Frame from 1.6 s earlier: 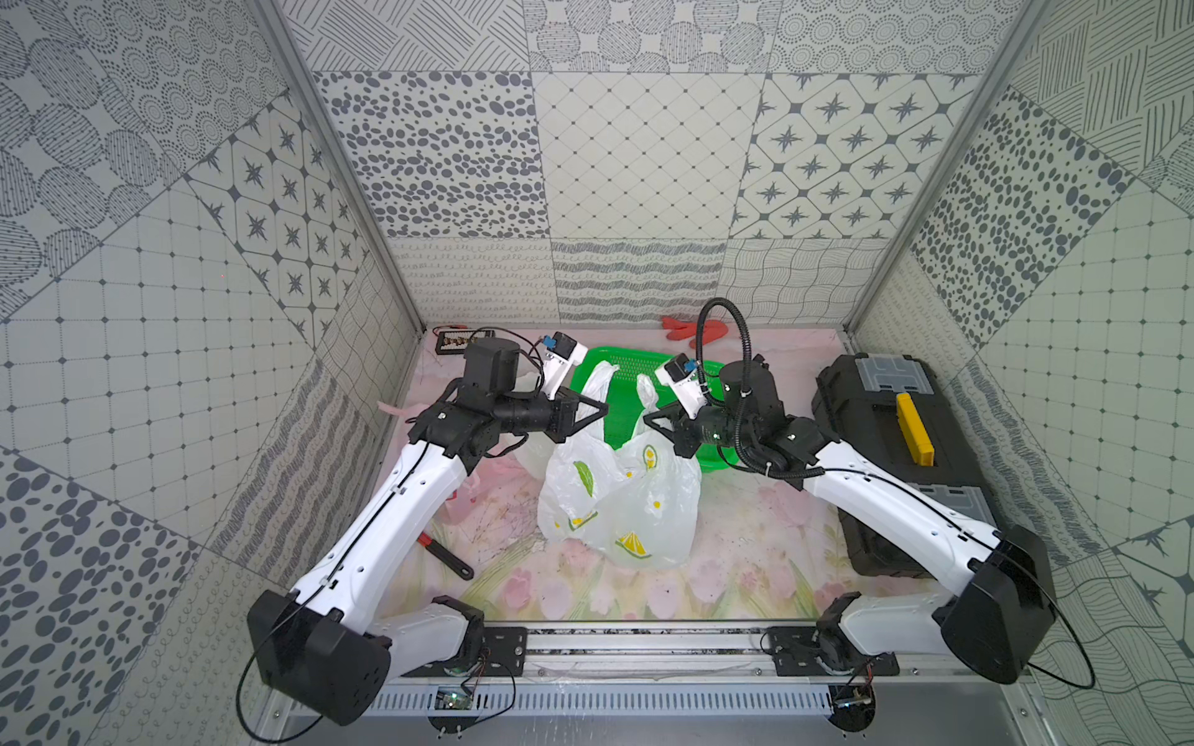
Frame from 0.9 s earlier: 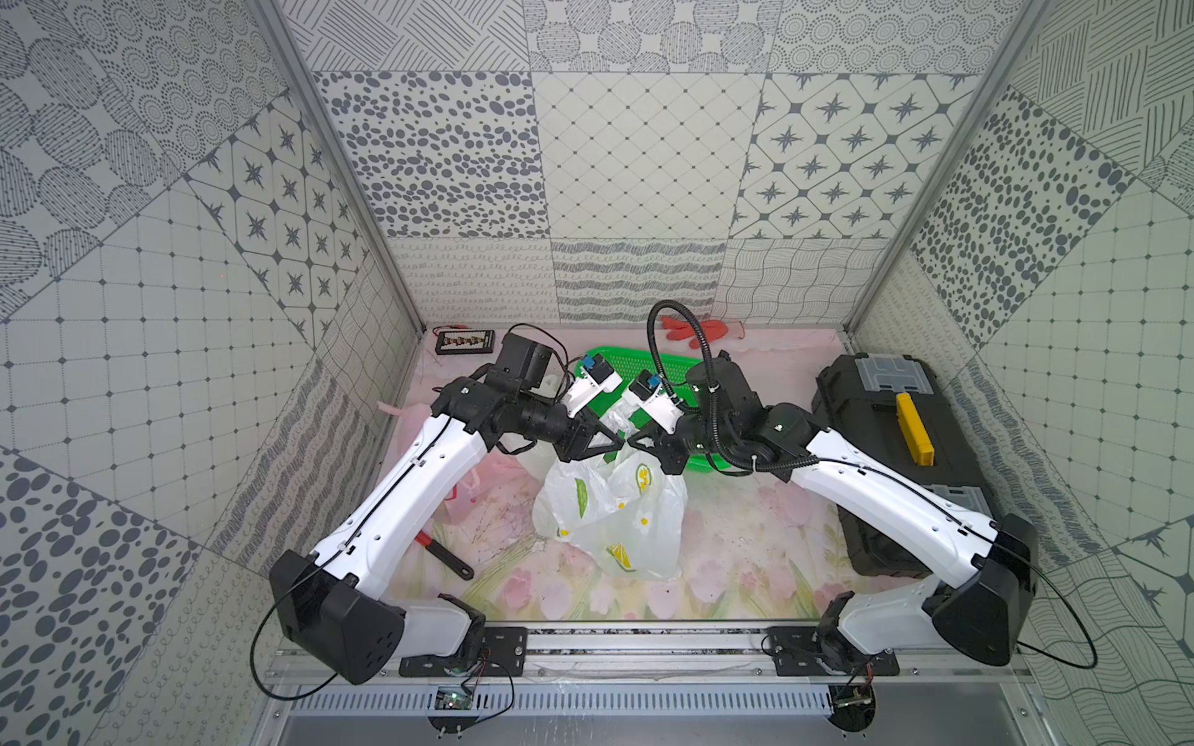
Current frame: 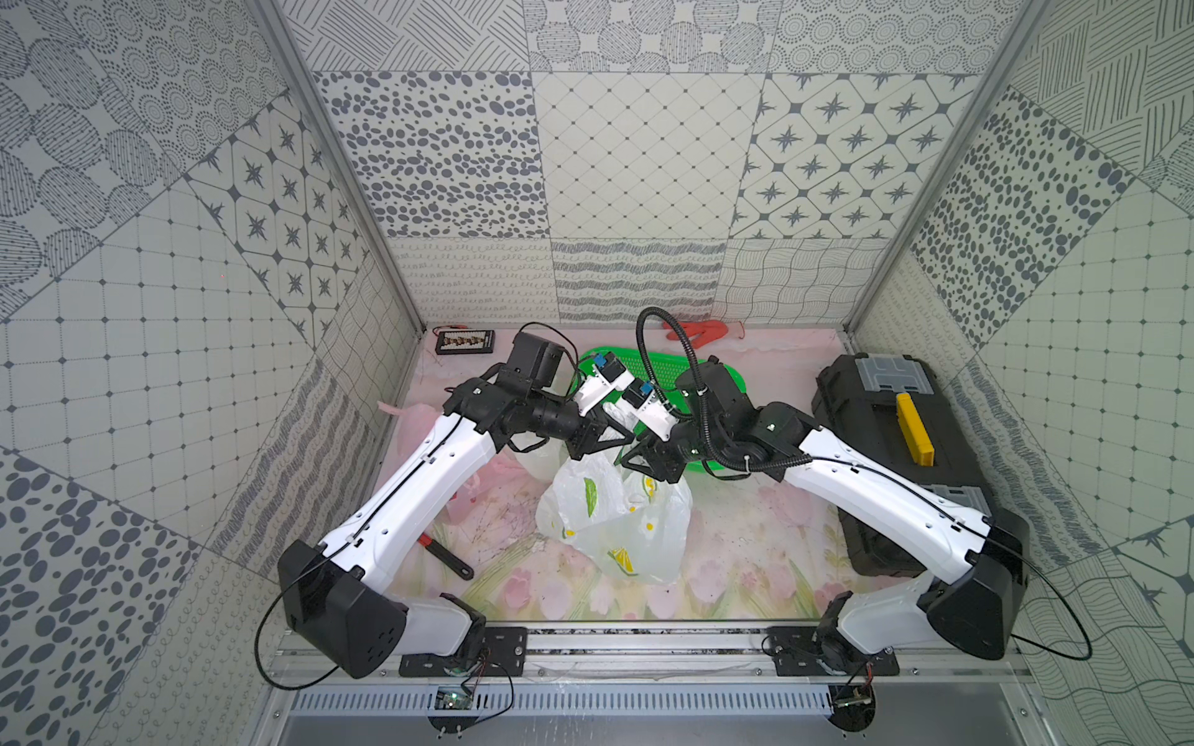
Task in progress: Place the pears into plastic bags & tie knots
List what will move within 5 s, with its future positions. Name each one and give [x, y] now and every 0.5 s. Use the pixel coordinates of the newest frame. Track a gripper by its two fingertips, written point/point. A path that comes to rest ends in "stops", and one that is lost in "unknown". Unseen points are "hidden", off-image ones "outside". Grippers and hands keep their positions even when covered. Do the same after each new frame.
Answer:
robot's left gripper: [631, 438]/[632, 439] [629, 436]/[629, 437] [627, 434]/[627, 435] [617, 427]/[621, 432] [615, 428]/[616, 428] [606, 429]/[613, 437] [608, 429]/[618, 439] [607, 431]/[607, 431] stops
robot's right gripper: [623, 462]/[632, 448] [641, 385]/[655, 388] [631, 392]/[637, 395] [639, 393]/[640, 393] [618, 454]/[619, 454] [614, 448]/[614, 447] [605, 449]/[606, 449] [632, 438]/[642, 436] [633, 450]/[648, 429] [623, 447]/[638, 427] [637, 432]/[654, 415]

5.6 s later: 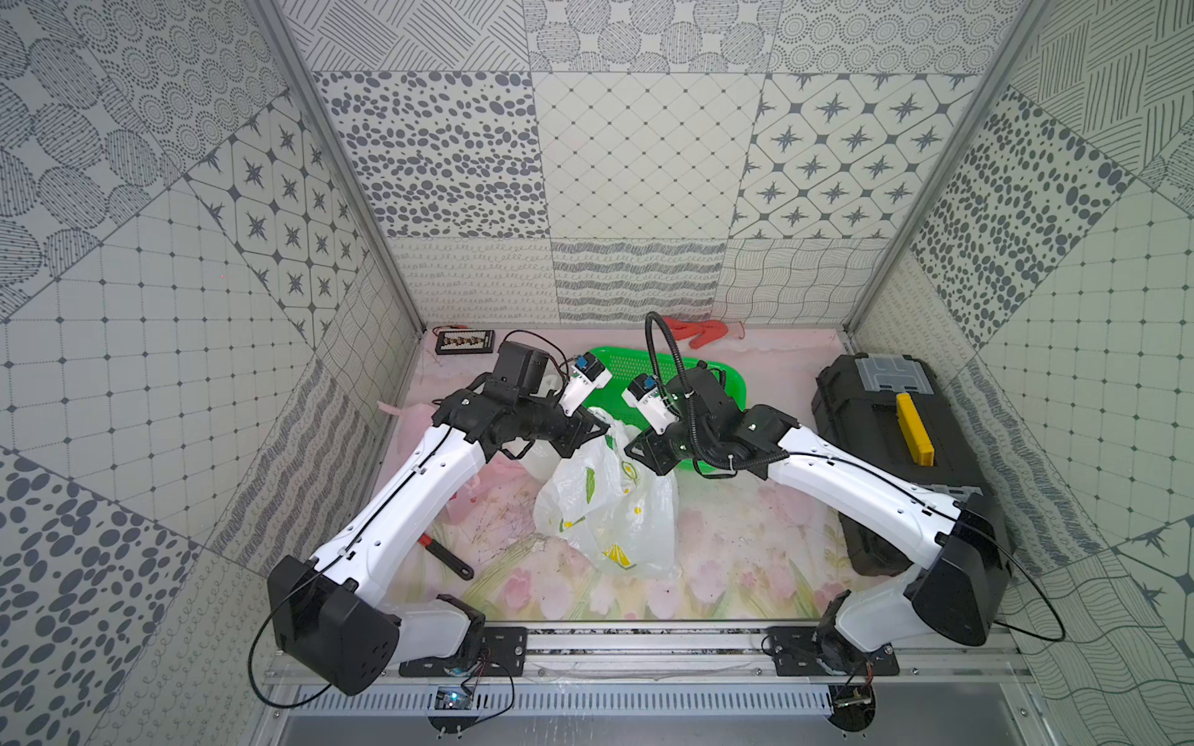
robot's left gripper: [606, 429]/[606, 429] [606, 429]/[606, 429] [605, 429]/[610, 434] [602, 434]/[602, 434] [603, 435]/[603, 435] [603, 432]/[604, 432] [580, 426]/[595, 440] [599, 437]/[612, 452] [567, 414]/[581, 425] [596, 443]/[604, 447] [577, 431]/[582, 434]
robot's right gripper: [626, 452]/[633, 446] [612, 448]/[612, 448] [596, 454]/[596, 454] [625, 438]/[642, 424] [605, 454]/[621, 429] [595, 440]/[600, 435] [591, 429]/[591, 429] [582, 416]/[583, 416] [587, 411]/[587, 410] [589, 405]/[589, 405] [598, 408]/[598, 408]

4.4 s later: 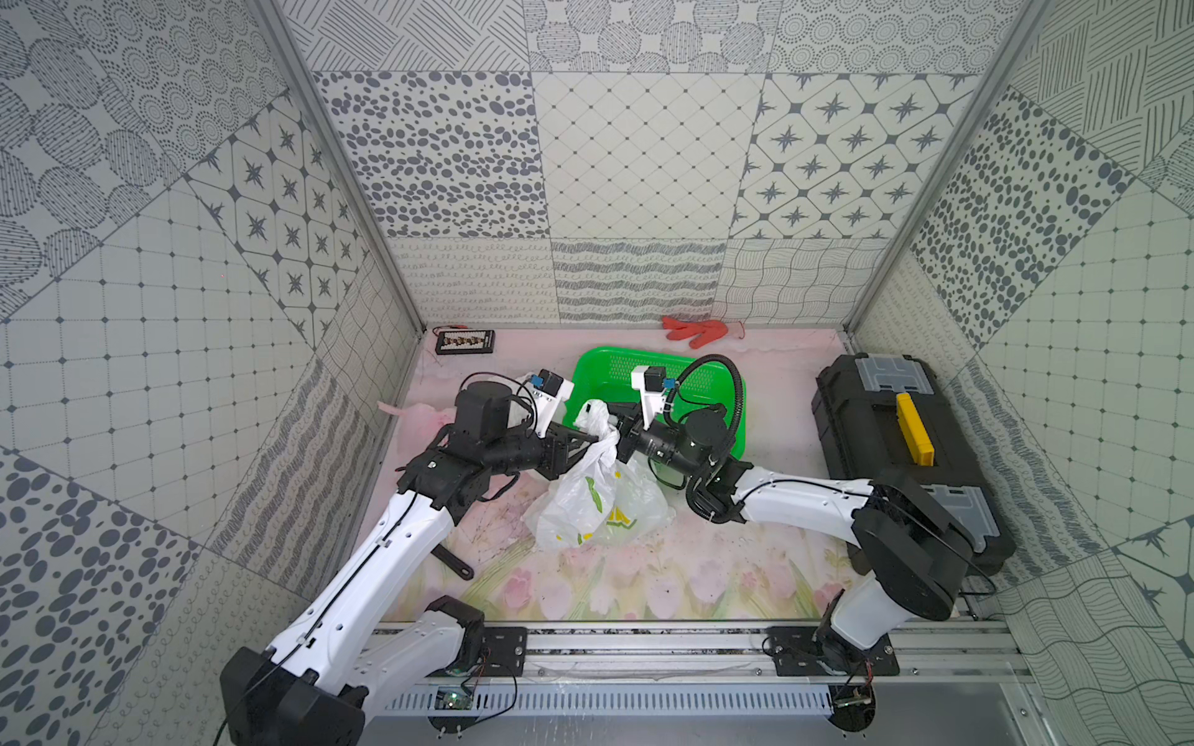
white plastic bag with lemon print: [597, 490] [598, 489] [598, 488] [599, 485] [599, 481] [600, 482] [607, 486] [622, 494] [637, 502] stops
robot's left gripper: [588, 438]/[596, 442] [586, 437]/[592, 441] [589, 422]/[598, 426] [592, 417]/[592, 417] [579, 411]/[579, 411] [578, 414]/[578, 414] [578, 416]/[579, 416] [555, 430]/[556, 430] [512, 456]/[513, 456] [544, 451]/[567, 453] [588, 466]/[610, 468]
robot's right gripper: [588, 404]/[588, 404] [598, 409]/[598, 408] [596, 411]/[596, 411] [597, 410]/[599, 408] [632, 435]/[645, 432] [600, 445]/[613, 442] [601, 446]/[602, 446] [687, 455]/[687, 455] [757, 496]/[758, 496] [720, 478]/[721, 478] [701, 475]/[701, 475]

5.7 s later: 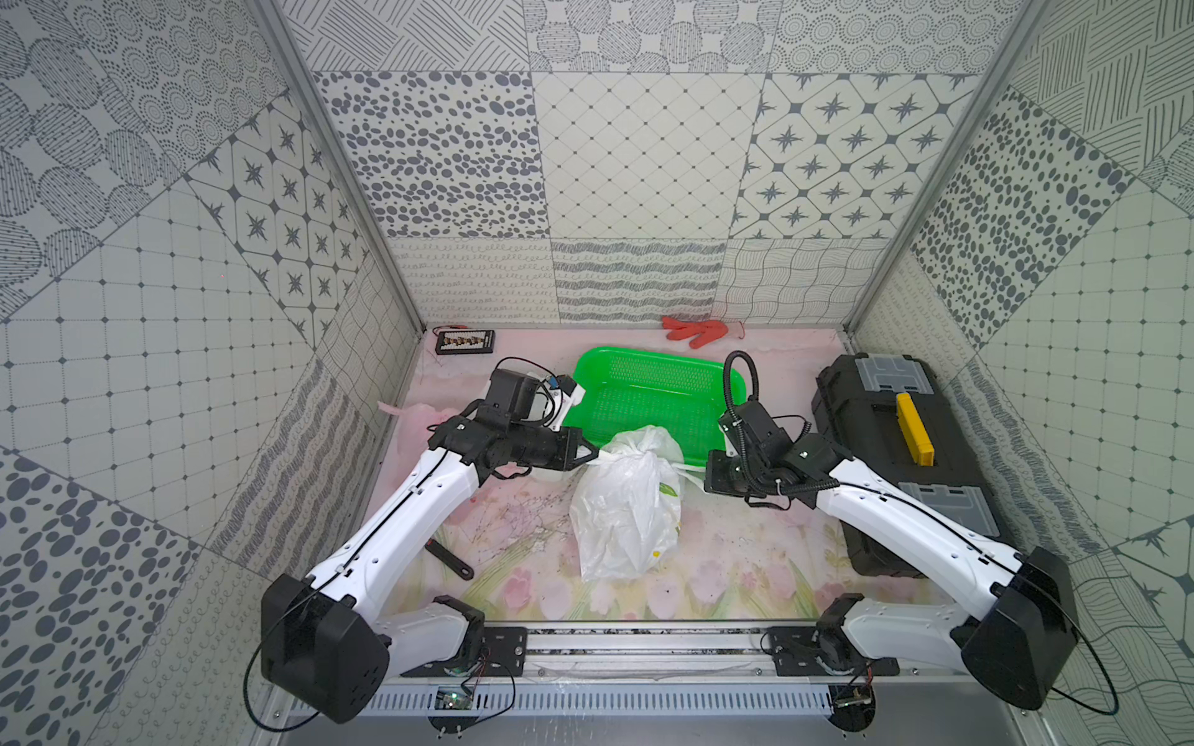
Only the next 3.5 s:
white plastic bag with lemon print: [625, 500] [619, 505] [619, 505] [620, 513] [697, 509] [760, 504] [780, 505] [775, 504]
robot's left gripper: [594, 453]/[594, 453] [564, 468]/[564, 468] [544, 453]/[563, 454] [534, 449]/[555, 450] [529, 444]/[552, 446] [532, 446]/[554, 447] [499, 441]/[529, 445] [457, 445]/[488, 442]
robot's right gripper: [711, 478]/[712, 478] [708, 480]/[708, 480] [678, 460]/[715, 454] [624, 480]/[635, 477] [717, 471]/[718, 471] [786, 429]/[787, 429] [753, 416]/[800, 420] [778, 430]/[826, 439]

